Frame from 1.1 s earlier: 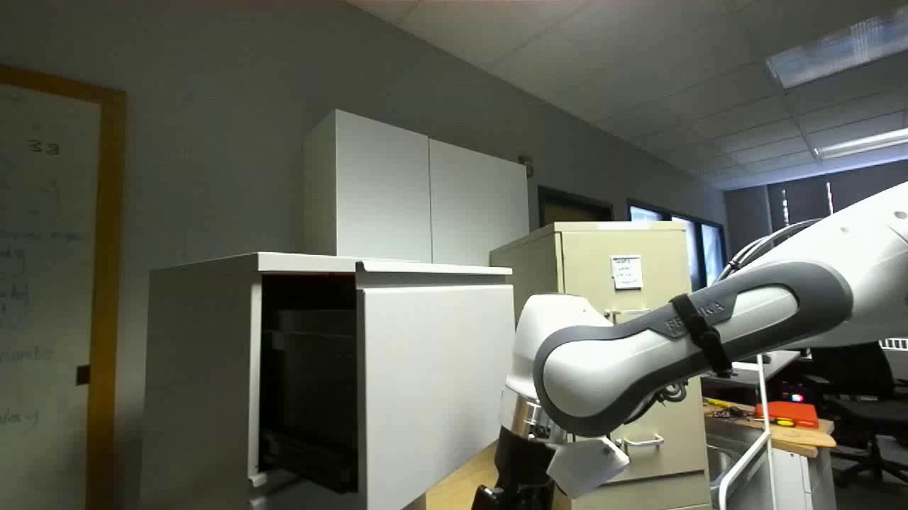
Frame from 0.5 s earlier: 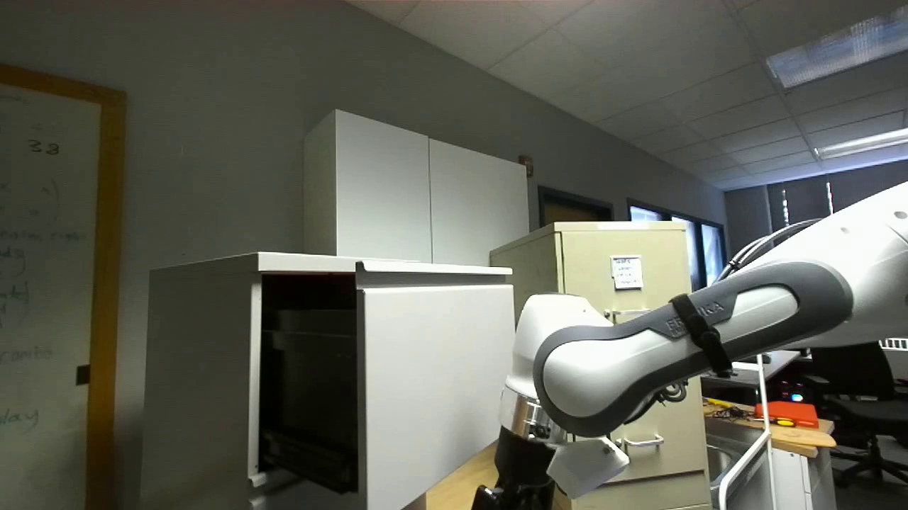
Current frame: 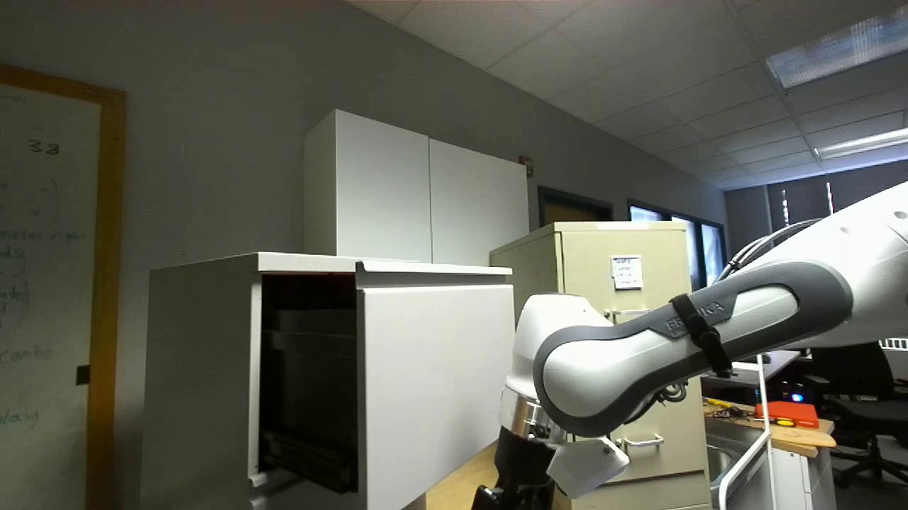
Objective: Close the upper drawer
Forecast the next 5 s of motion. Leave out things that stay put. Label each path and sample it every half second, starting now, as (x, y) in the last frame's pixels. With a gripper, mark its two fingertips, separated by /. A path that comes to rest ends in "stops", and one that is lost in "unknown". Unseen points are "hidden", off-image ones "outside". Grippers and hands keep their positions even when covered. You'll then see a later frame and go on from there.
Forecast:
white cabinet drawer: (390, 374) (390, 374) (390, 374) (390, 374) (390, 374) (387, 374) (378, 373) (366, 371) (347, 368) (335, 365) (331, 364)
gripper: outside outside outside (527, 496)/(488, 509) (523, 427)/(489, 429) (485, 384)/(473, 384) (461, 365)/(459, 365) (431, 362)/(429, 362) (395, 355)/(393, 355) (373, 351)/(371, 351) unknown

